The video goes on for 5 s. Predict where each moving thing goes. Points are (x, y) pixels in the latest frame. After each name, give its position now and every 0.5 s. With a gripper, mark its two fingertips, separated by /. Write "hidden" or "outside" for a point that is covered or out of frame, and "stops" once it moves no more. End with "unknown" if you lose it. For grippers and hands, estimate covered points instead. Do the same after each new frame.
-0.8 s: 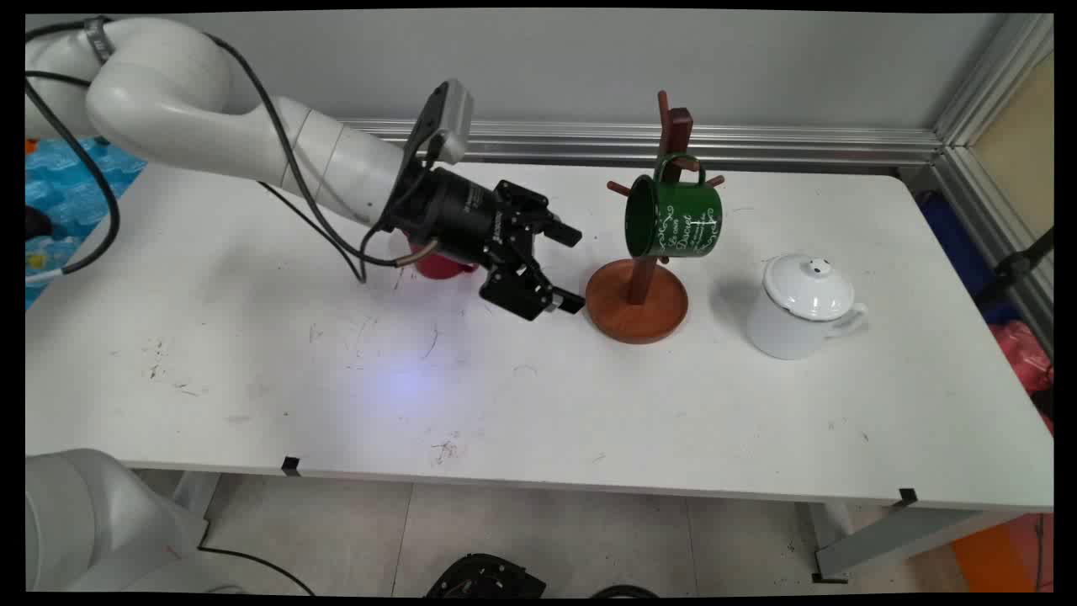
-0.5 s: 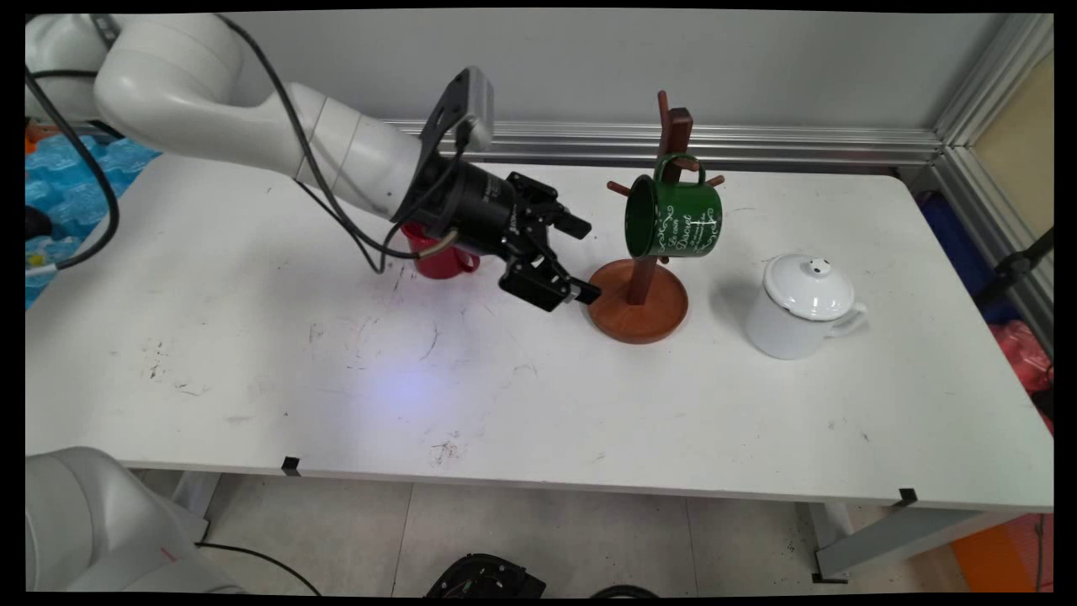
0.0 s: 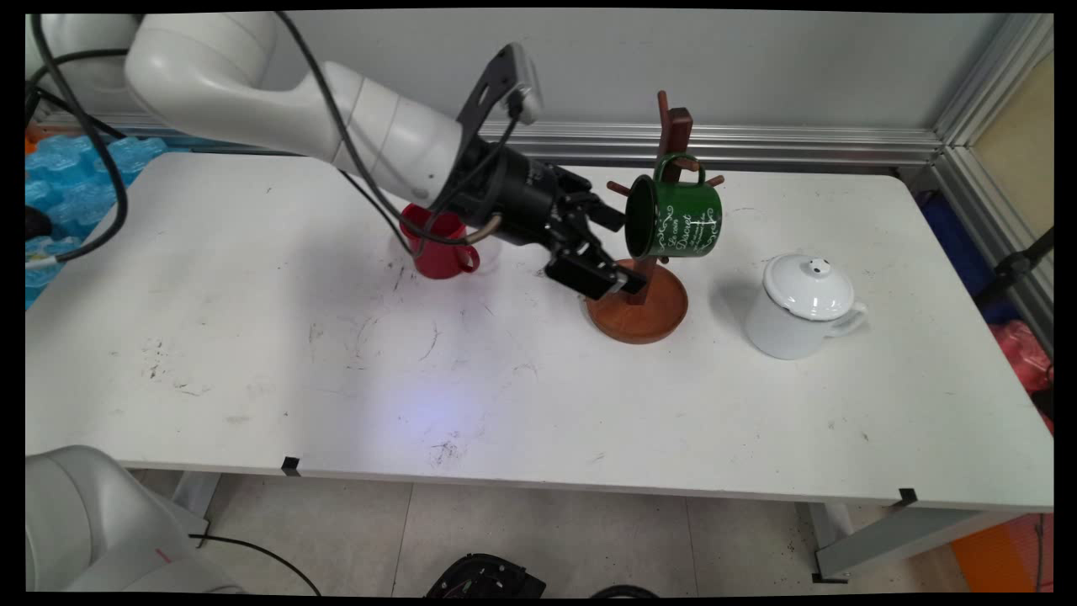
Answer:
green mug with white lettering: (675, 214) (676, 214) (682, 215) (687, 217) (692, 214) (693, 207) (699, 202) (708, 196) (715, 197) (687, 200) (629, 228)
black robot gripper: (644, 284)/(623, 222) (682, 277)/(659, 216) (692, 266)/(676, 226) (699, 255)/(692, 237) (706, 247)/(701, 237) (707, 237)/(703, 228) (713, 229)/(709, 220) (723, 223)/(718, 213) (728, 225)/(723, 215) (696, 237)/(692, 225) (630, 267)/(630, 255)

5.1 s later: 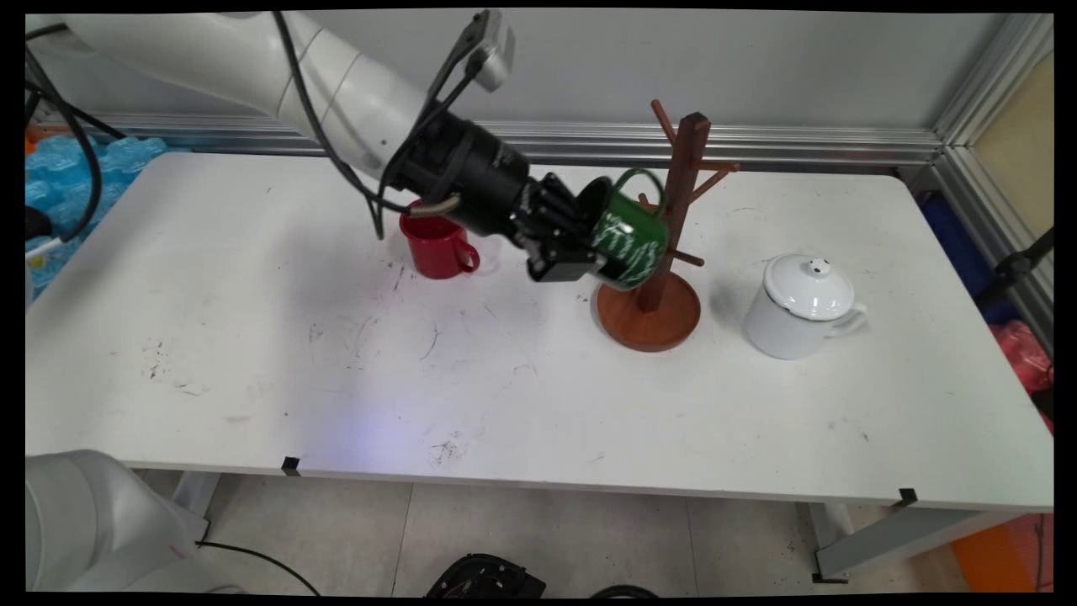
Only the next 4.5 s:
green mug with white lettering: (621, 232) (570, 242) (533, 254) (504, 265) (490, 282) (479, 299) (478, 313) (488, 320) (492, 324) (495, 328)
black robot gripper: (621, 271)/(621, 259) (568, 281)/(568, 269) (531, 294)/(531, 283) (502, 304)/(502, 293) (487, 319)/(487, 307) (475, 335)/(476, 324) (472, 348)/(474, 336) (481, 353)/(483, 341) (485, 356)/(487, 344) (488, 359)/(490, 347)

